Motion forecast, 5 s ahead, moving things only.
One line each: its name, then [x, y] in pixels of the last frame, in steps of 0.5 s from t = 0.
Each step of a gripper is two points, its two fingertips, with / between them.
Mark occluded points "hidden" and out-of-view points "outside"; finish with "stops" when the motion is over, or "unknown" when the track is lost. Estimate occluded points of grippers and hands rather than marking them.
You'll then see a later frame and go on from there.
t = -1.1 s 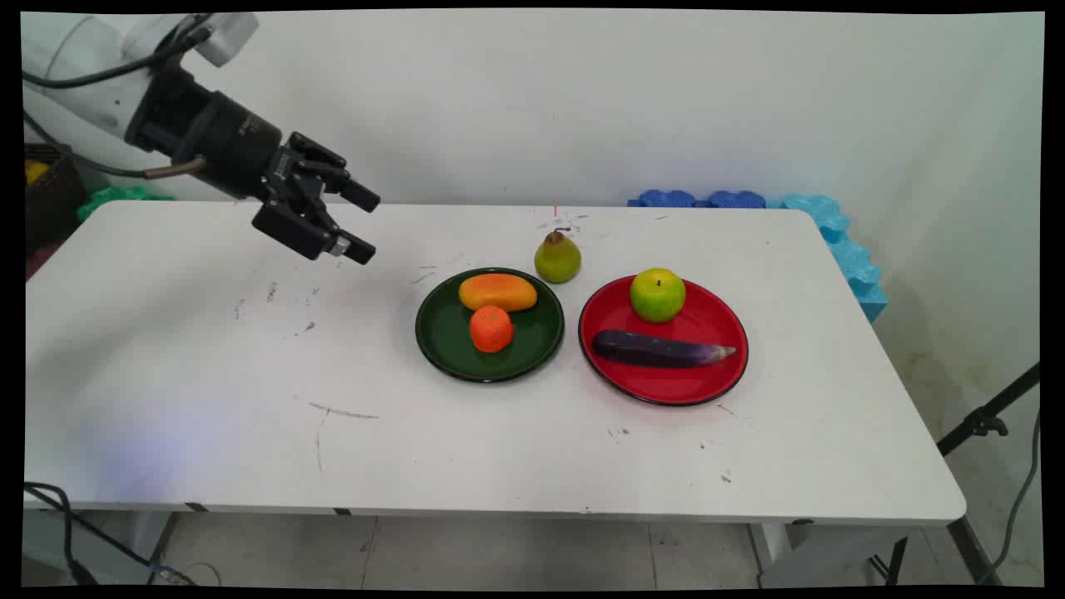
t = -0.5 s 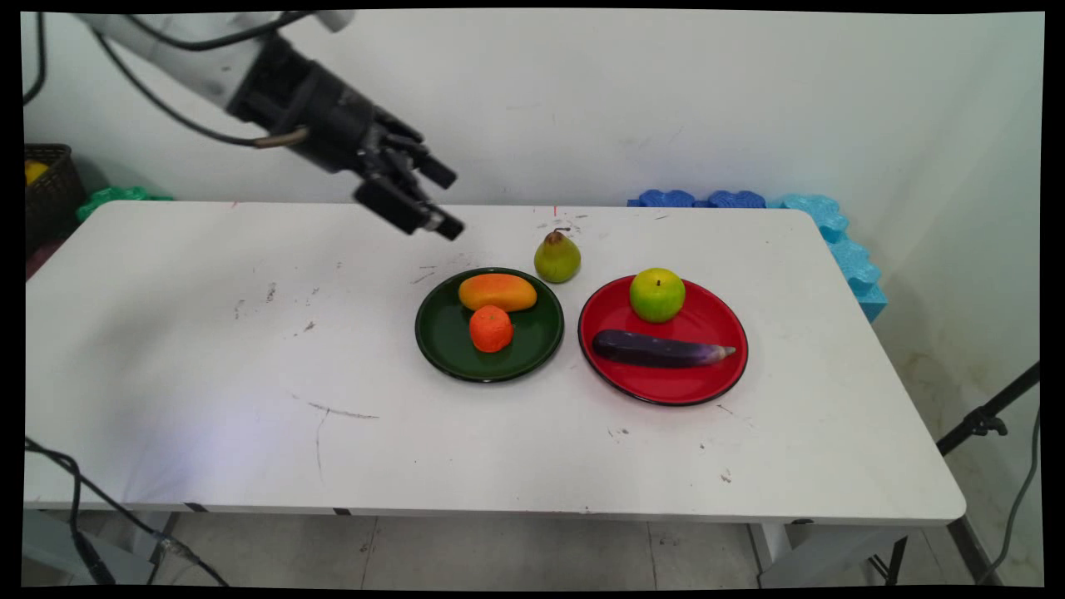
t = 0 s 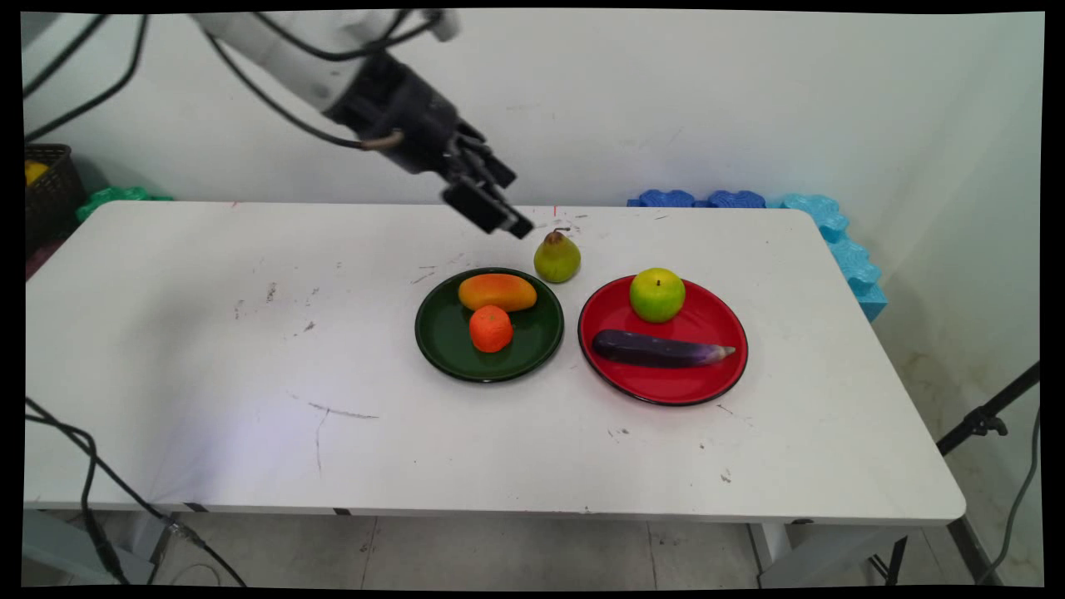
purple eggplant: [659, 349] [659, 349] [659, 349] [659, 349] [659, 349] [659, 349] [659, 349] [658, 353] [663, 348] [658, 332] [649, 313]
black two-finger gripper: [527, 231]/[513, 180] [591, 262]/[570, 212] [624, 292]/[605, 244] [639, 315]/[624, 268] [644, 332]/[632, 286] [645, 346]/[634, 302] [646, 361]/[637, 317] [646, 360]/[642, 338] [650, 355]/[646, 334] [645, 338]/[642, 317] [636, 318]/[634, 298]

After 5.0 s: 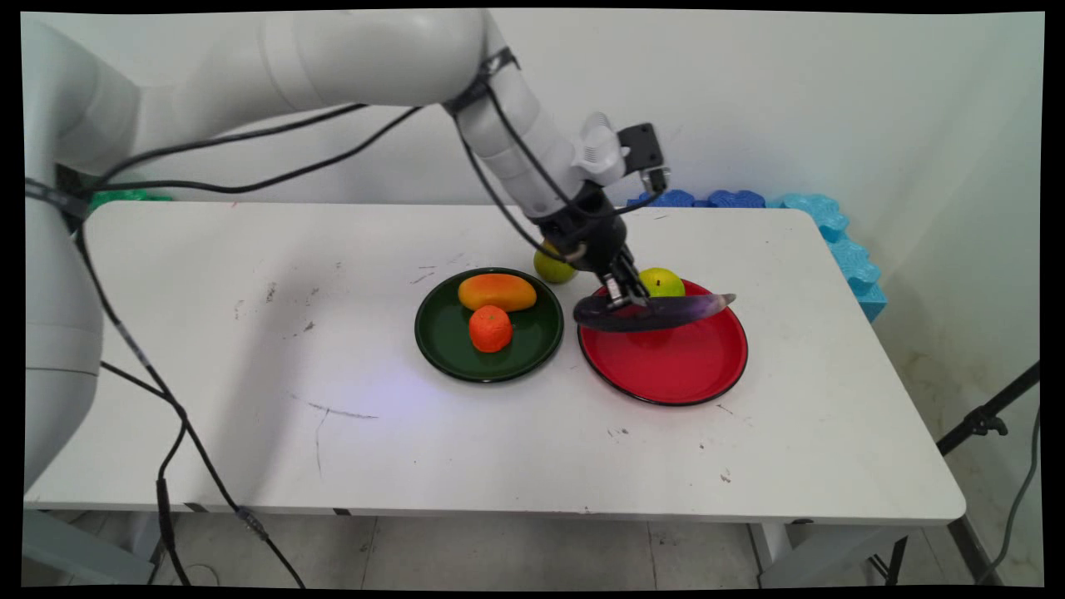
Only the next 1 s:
purple eggplant: [649, 313] [611, 338] [564, 391]
black two-finger gripper: [636, 318]/[634, 298] [587, 345]/[594, 323] [532, 398]/[549, 374]

